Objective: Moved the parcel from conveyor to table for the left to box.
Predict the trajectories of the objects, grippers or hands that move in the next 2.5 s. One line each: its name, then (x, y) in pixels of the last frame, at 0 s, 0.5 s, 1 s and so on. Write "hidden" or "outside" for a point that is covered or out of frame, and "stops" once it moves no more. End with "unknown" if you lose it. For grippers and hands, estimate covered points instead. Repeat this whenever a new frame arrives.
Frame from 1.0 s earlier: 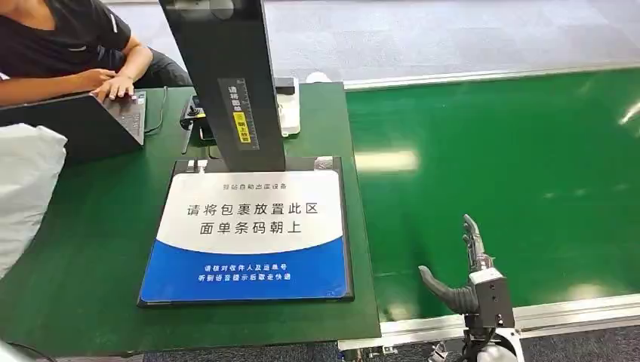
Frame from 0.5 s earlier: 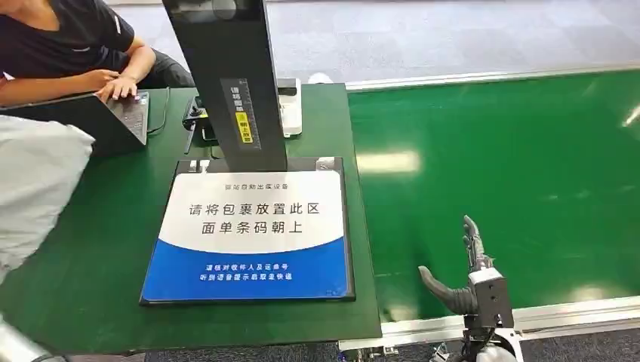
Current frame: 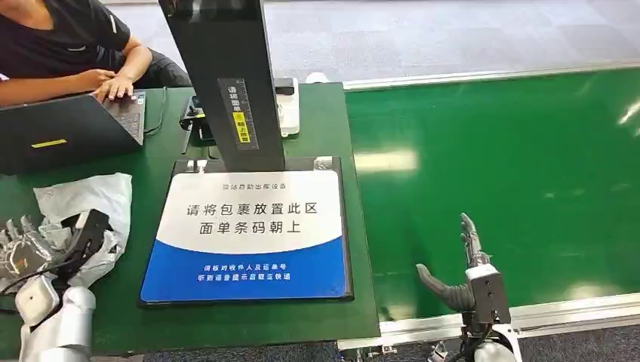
robot's left hand: (36, 225) (47, 228) outside outside outside outside

